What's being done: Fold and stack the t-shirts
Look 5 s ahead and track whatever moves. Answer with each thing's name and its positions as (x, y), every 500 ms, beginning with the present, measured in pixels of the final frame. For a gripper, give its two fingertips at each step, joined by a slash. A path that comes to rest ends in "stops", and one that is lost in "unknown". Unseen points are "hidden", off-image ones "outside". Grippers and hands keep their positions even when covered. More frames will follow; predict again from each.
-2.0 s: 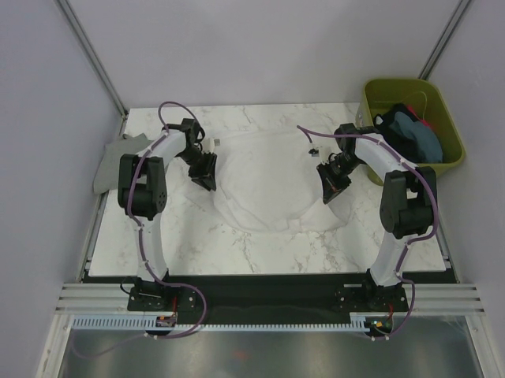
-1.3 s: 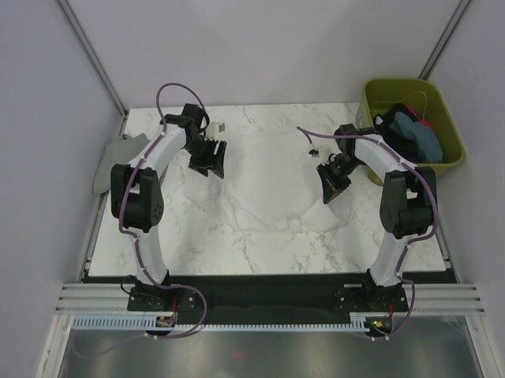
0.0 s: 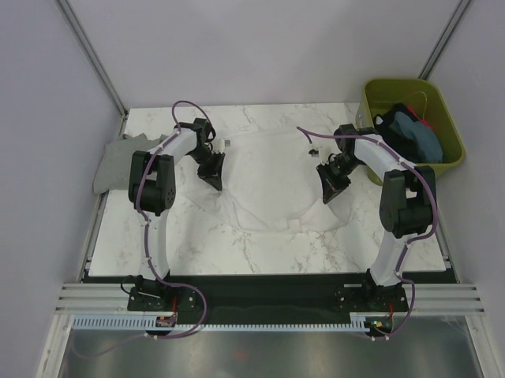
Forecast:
robot's left gripper: (221, 189)/(221, 189) (214, 174)/(214, 174) (195, 192)/(195, 192) (182, 193)/(182, 193) (176, 200)/(176, 200) (183, 198)/(183, 198) (185, 199)/(185, 199) (185, 196)/(185, 196) stops
robot's right gripper: (324, 202)/(324, 202) (324, 201)/(324, 201) (334, 187)/(334, 187) (345, 198)/(345, 198) (340, 202)/(346, 198) (331, 228)/(336, 224) (324, 230)/(329, 228) (323, 228)/(326, 227) (325, 232)/(328, 231) (322, 231)/(328, 230) (321, 230)/(327, 229)

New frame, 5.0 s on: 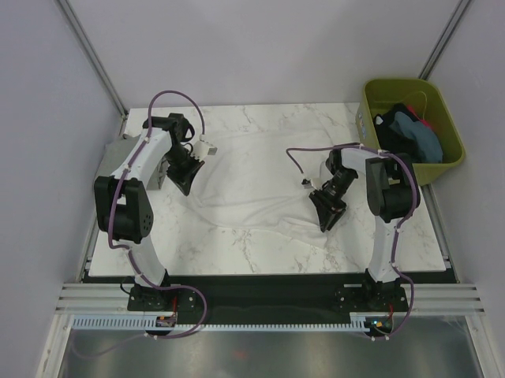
white t-shirt: (268, 183) (268, 183) (264, 172) (264, 169) stops
robot's left gripper: (188, 194)/(188, 194) (188, 191)/(188, 191) (186, 182)/(186, 182) (180, 163)/(180, 163) (182, 166)/(182, 166) (180, 159)/(180, 159) (169, 155)/(186, 160) (180, 181)/(188, 182) (183, 181)/(190, 181) (178, 183)/(182, 183) (180, 191)/(180, 191)
robot's right gripper: (321, 230)/(326, 229) (326, 228)/(326, 228) (332, 169)/(332, 169) (330, 154)/(330, 154) (323, 152)/(323, 152) (322, 147)/(322, 147) (318, 145)/(325, 140) (309, 169)/(315, 165) (307, 178)/(314, 175) (307, 184)/(314, 181) (309, 184)/(316, 181)

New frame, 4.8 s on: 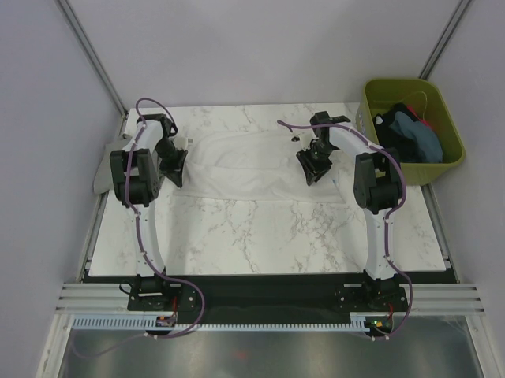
white t-shirt: (261, 166) (261, 167) (261, 167) (261, 167) (262, 169) (262, 174) (262, 179) stops
robot's left gripper: (181, 186)/(181, 186) (177, 191)/(178, 191) (170, 165)/(179, 166) (197, 177)/(204, 178) (193, 197)/(201, 197) (191, 207)/(198, 207) (193, 176)/(201, 177) (187, 141)/(195, 142) (188, 137)/(196, 138) (189, 143)/(197, 144) (189, 146)/(198, 146)
robot's right gripper: (309, 184)/(315, 181) (310, 185)/(316, 182) (316, 167)/(324, 163) (309, 158)/(317, 155) (308, 173)/(315, 171) (310, 183)/(317, 180) (312, 163)/(319, 159) (314, 107)/(328, 103) (311, 124)/(324, 124) (310, 124)/(313, 124) (311, 124)/(311, 124)

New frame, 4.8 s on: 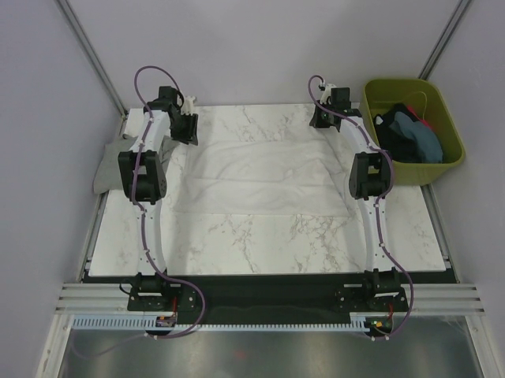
white t-shirt: (262, 179) (262, 179) (262, 179) (262, 179) (262, 180) (262, 187) (262, 192) stops
robot's left gripper: (189, 143)/(197, 144) (188, 143)/(196, 144) (193, 143)/(193, 143) (192, 142)/(192, 142) (192, 140)/(192, 140) (187, 161)/(187, 161) (185, 177)/(185, 177) (177, 188)/(185, 187) (186, 160)/(189, 160) (202, 179)/(204, 178) (206, 185)/(208, 184)
robot's right gripper: (311, 124)/(311, 124) (311, 124)/(311, 124) (312, 125)/(312, 125) (316, 120)/(316, 120) (325, 130)/(325, 130) (330, 169)/(330, 169) (333, 191)/(333, 191) (329, 196)/(341, 194) (320, 177)/(330, 176) (304, 172)/(314, 171) (290, 184)/(299, 183)

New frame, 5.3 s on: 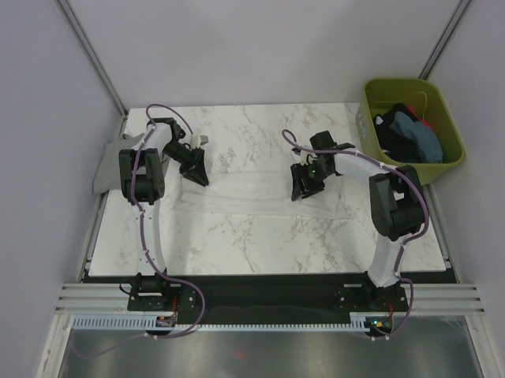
white t-shirt: (263, 194) (263, 194) (263, 194) (263, 194) (263, 194) (264, 194) (265, 195) (265, 195) (263, 176) (258, 165) (255, 162)
robot's left gripper: (206, 185)/(208, 184) (206, 184)/(209, 183) (205, 184)/(208, 183) (205, 184)/(208, 183) (204, 181)/(207, 180) (204, 181)/(208, 179) (203, 180)/(207, 179) (208, 189)/(212, 188) (207, 193)/(210, 192) (215, 187)/(218, 187) (233, 193)/(238, 197)
robot's right gripper: (292, 199)/(301, 197) (292, 215)/(301, 211) (288, 201)/(297, 198) (275, 214)/(283, 210) (288, 193)/(298, 191) (302, 213)/(311, 211) (308, 205)/(319, 203) (306, 193)/(318, 193) (298, 164)/(310, 164) (288, 132)/(300, 131) (283, 125)/(295, 124)

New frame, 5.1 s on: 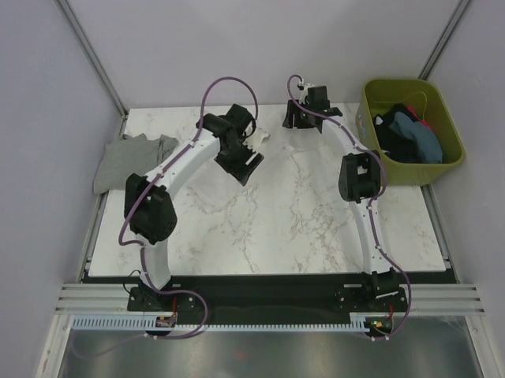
white t-shirt: (255, 162) (255, 162) (255, 162) (258, 165) (263, 168) (268, 170) stops
robot's left gripper: (230, 172)/(244, 184) (222, 180)/(238, 195) (223, 188)/(238, 201) (235, 200)/(250, 215) (259, 218)/(272, 235) (275, 221)/(287, 240) (279, 191)/(293, 213) (232, 213)/(249, 213) (237, 231)/(251, 225) (241, 233)/(253, 226) (245, 232)/(251, 228)
robot's right gripper: (283, 125)/(296, 124) (282, 116)/(295, 117) (279, 131)/(292, 131) (273, 130)/(286, 130) (262, 131)/(274, 131) (258, 131)/(271, 130) (279, 110)/(294, 111) (294, 211)/(307, 219) (292, 226)/(302, 236) (281, 227)/(290, 235) (284, 234)/(288, 238)

